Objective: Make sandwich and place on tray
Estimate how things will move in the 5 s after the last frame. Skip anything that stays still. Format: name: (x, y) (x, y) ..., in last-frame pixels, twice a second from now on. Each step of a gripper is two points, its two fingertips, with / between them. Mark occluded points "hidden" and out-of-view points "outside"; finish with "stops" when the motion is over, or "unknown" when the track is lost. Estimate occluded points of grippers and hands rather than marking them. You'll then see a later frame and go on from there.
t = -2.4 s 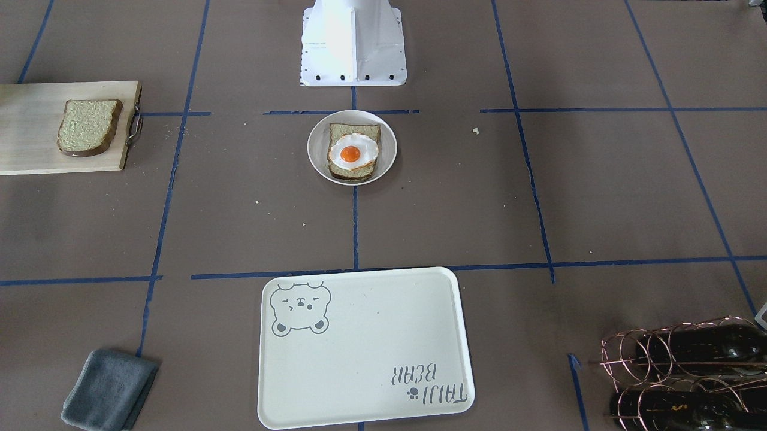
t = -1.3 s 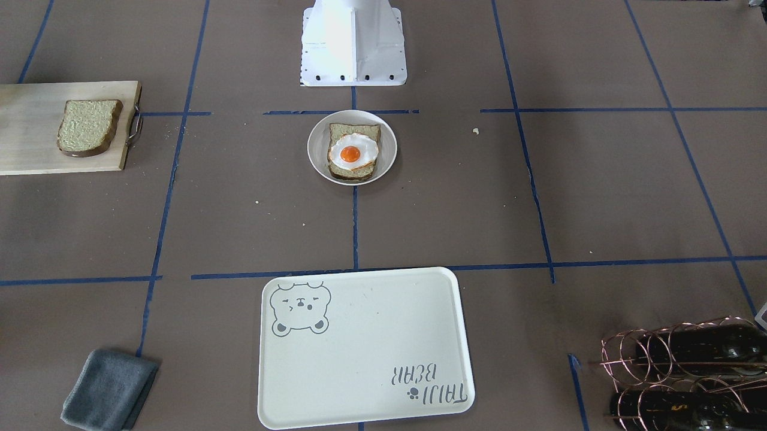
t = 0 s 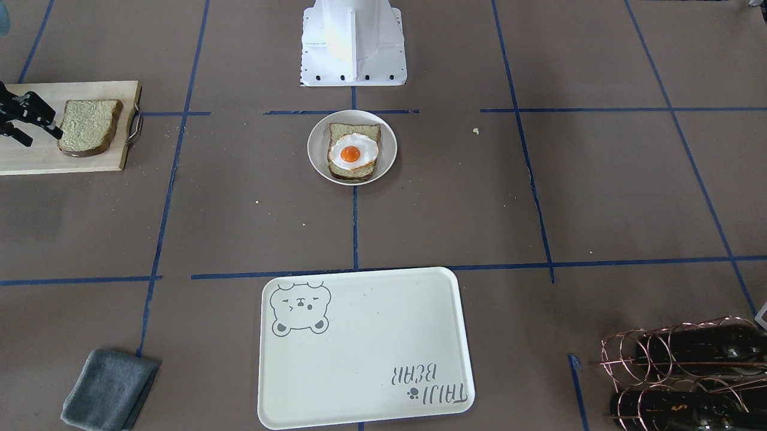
plain bread slice: (89, 127) (89, 127) (90, 127) (90, 127) (93, 126) (100, 125) (114, 123) (129, 121) (180, 138) (239, 143) (296, 138)
robot's right gripper: (59, 137)/(29, 144) (78, 139)/(52, 145) (78, 139)/(55, 144) (76, 140)/(56, 144) (68, 142)/(67, 143) (73, 137)/(71, 138) (81, 128)/(81, 129) (96, 129)/(96, 130) (143, 151)/(142, 152) (236, 161)/(235, 162) (321, 150)/(320, 151)

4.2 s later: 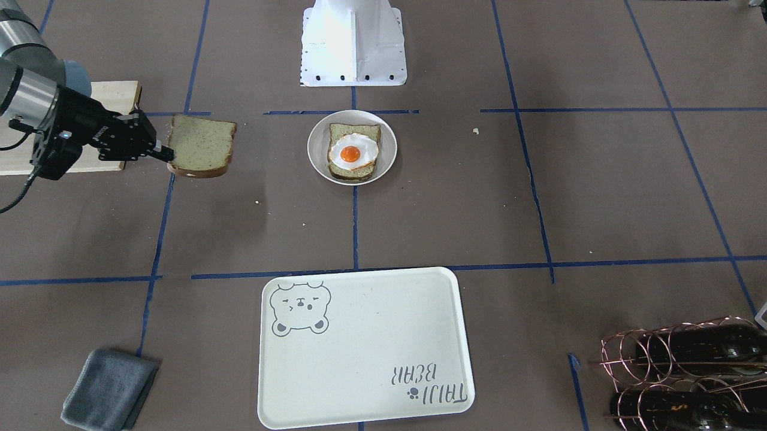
plain bread slice: (201, 146) (259, 141) (316, 137) (359, 134) (353, 137) stops
robot's left gripper: outside outside outside outside outside outside outside outside outside outside/(724, 147) (627, 185)/(580, 157)
robot's right gripper: (170, 158)/(170, 158) (273, 158)/(272, 159) (336, 147)/(335, 147) (342, 145)/(341, 145) (333, 150)/(332, 150) (318, 164)/(305, 169) (283, 192)/(245, 200) (188, 225)/(141, 235) (34, 219)/outside outside outside

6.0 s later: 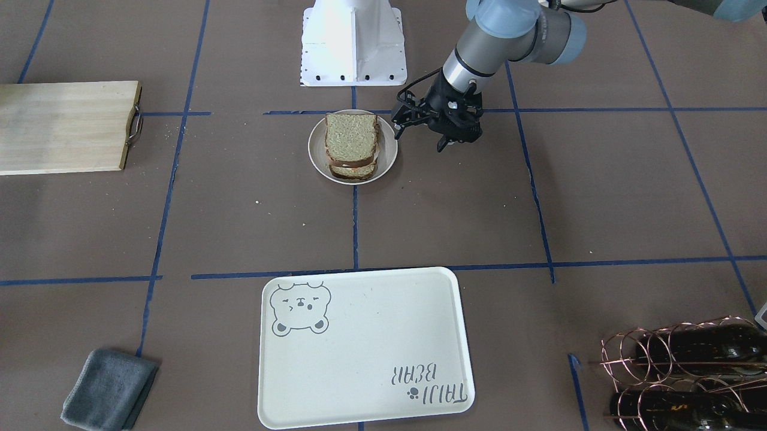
plain bread slice: (351, 139) (351, 139) (351, 139) (351, 139) (351, 140) (349, 142) (348, 151) (354, 194) (355, 247) (357, 299) (358, 338)
round white plate: (352, 147) (352, 147) (352, 147) (352, 147) (352, 148) (351, 150) (351, 159) (359, 204) (362, 255) (366, 306) (369, 344)
bread slice with fried egg: (354, 151) (354, 151) (354, 151) (354, 151) (353, 152) (352, 154) (352, 163) (360, 207) (363, 258) (367, 309) (369, 346)
robot's left gripper: (428, 155)/(389, 142) (411, 159)/(380, 150) (402, 160)/(386, 155) (394, 157)/(385, 154) (392, 157)/(385, 155) (387, 156)/(386, 156) (392, 168)/(390, 167) (403, 206)/(401, 206) (405, 284)/(402, 283) (409, 330)/(407, 330) (415, 343)/(411, 343)

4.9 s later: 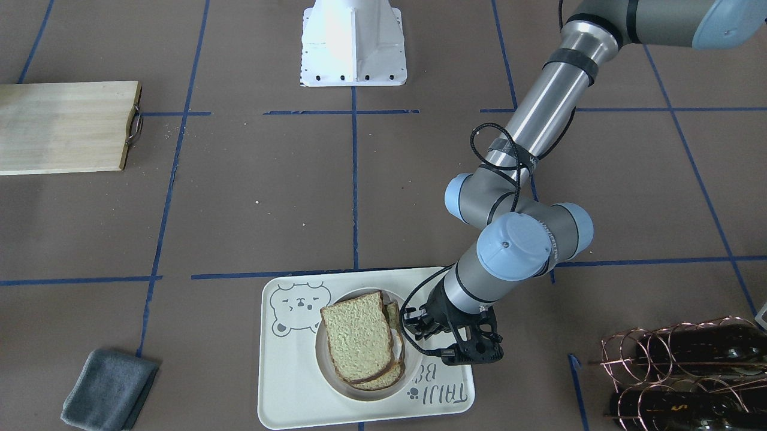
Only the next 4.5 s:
robot's left gripper: (415, 342)/(413, 342) (427, 345)/(400, 344) (464, 329)/(413, 321) (560, 271)/(504, 256) (674, 229)/(614, 213) outside/(721, 174) outside outside stops

